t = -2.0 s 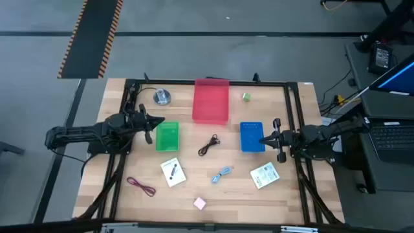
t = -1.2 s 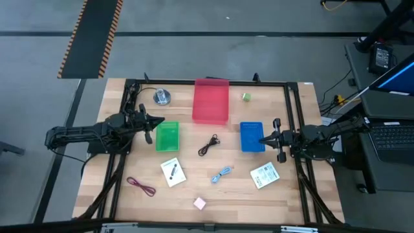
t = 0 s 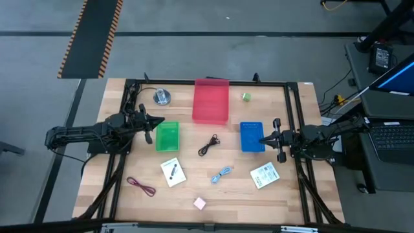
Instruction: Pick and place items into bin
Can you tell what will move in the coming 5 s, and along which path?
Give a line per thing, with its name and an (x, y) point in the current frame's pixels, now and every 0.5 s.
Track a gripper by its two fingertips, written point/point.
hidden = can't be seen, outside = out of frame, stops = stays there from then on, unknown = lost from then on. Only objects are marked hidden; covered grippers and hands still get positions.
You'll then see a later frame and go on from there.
robot's left gripper: (165, 119)/(165, 119) (165, 119)/(165, 119) (165, 119)/(165, 119) (165, 119)/(165, 119) (165, 119)/(165, 119) (165, 119)/(165, 119) (165, 119)/(165, 119) (165, 119)/(165, 119) (166, 123)/(166, 123) (166, 120)/(166, 120) (170, 111)/(170, 111)
robot's right gripper: (259, 141)/(259, 141) (259, 141)/(259, 141) (259, 141)/(259, 141) (259, 141)/(259, 141) (259, 141)/(259, 141) (259, 141)/(259, 141) (259, 141)/(259, 141) (259, 141)/(259, 141) (260, 137)/(260, 137) (259, 127)/(259, 127) (257, 109)/(257, 109)

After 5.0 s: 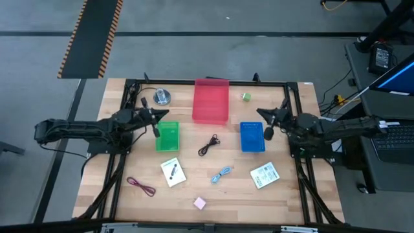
robot's left gripper: (170, 111)/(170, 111) (177, 108)/(177, 109) (177, 105)/(177, 105) stops
robot's right gripper: (257, 109)/(257, 109) (250, 106)/(250, 105) (245, 104)/(249, 99) (247, 100)/(251, 94) (246, 98)/(250, 93) (244, 98)/(248, 92) stops

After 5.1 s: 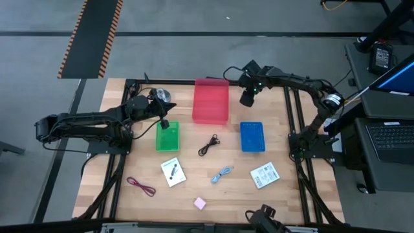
small green and white charger plug: hidden (238, 93) (232, 97) (232, 101) (232, 105) (229, 109) (227, 114) (225, 114) (219, 113) (208, 113) (202, 113)
robot's left gripper: (176, 105)/(176, 105) (175, 102)/(175, 102) (175, 102)/(175, 103) (175, 103)/(175, 103) (175, 103)/(175, 103) (176, 103)/(176, 103) (182, 110)/(182, 110) (183, 111)/(184, 114) (192, 110)/(194, 120) (198, 108)/(199, 118) (205, 108)/(206, 118)
robot's right gripper: (243, 97)/(244, 93) (237, 95)/(237, 91) (230, 102)/(230, 97) (231, 112)/(230, 107) (230, 108)/(230, 103) (227, 115)/(227, 110) (226, 120)/(226, 115) (223, 119)/(224, 113) (216, 117)/(216, 112) (206, 117)/(206, 111) (201, 118)/(201, 112)

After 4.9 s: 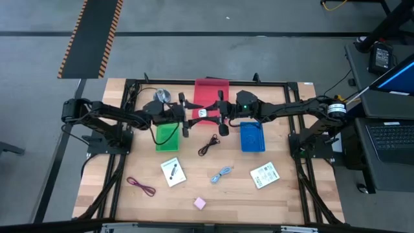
small green and white charger plug: (202, 113) (202, 113) (202, 114) (197, 116) (187, 118) (177, 122) (169, 126) hidden hidden hidden hidden
robot's left gripper: (204, 107)/(206, 118) (205, 110)/(206, 117) (205, 111)/(206, 118) (199, 113)/(200, 119) (189, 114)/(190, 121) (179, 121)/(181, 127) (170, 125)/(173, 130) (170, 131)/(173, 136) (167, 131)/(171, 135) (166, 127)/(170, 133) (167, 126)/(170, 133)
robot's right gripper: (201, 118)/(201, 112) (201, 118)/(201, 112) (201, 117)/(201, 112) (202, 118)/(202, 109) (211, 112)/(210, 105) (212, 108)/(212, 108) (214, 102)/(214, 102) stops

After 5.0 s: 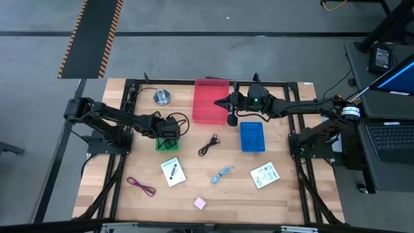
robot's left gripper: (167, 126)/(170, 133) (174, 126)/(176, 132) (175, 130)/(175, 136) (178, 144)/(178, 145) (181, 146)/(181, 146) (193, 146)/(193, 146) (204, 142)/(204, 145) (205, 142)/(207, 149) (204, 147)/(206, 154) (202, 151)/(202, 152) (198, 144)/(198, 145)
robot's right gripper: (214, 102)/(214, 102) (215, 103)/(215, 103) (214, 104)/(214, 104) (218, 114)/(218, 114) (219, 129)/(219, 128) (225, 132)/(224, 132) (236, 128)/(236, 128) stops

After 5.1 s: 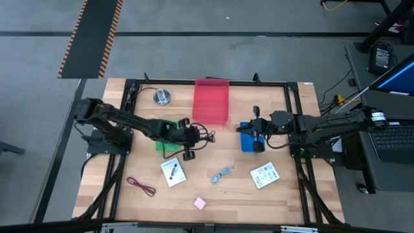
coiled black cable: (206, 138) (206, 130) (206, 124) (208, 126) (212, 125) (217, 125) (224, 127) (224, 127) (224, 126) (228, 124) (235, 118)
robot's left gripper: (198, 140)/(198, 141) (201, 132)/(201, 133) (203, 127)/(203, 128) (205, 129)/(205, 130) (205, 127)/(205, 128) (216, 126)/(216, 127) (221, 128)/(221, 129) (221, 128)/(221, 129) (220, 128)/(220, 131) (207, 125)/(207, 130) (195, 125)/(195, 125)
robot's right gripper: (236, 130)/(236, 130) (236, 130)/(236, 129) (231, 132)/(231, 131) (230, 132)/(230, 131) (225, 133)/(225, 127) (220, 133)/(220, 122) (218, 133)/(218, 122) (218, 127)/(218, 123) (218, 126)/(218, 125) (222, 121)/(222, 120) (228, 116)/(229, 115)

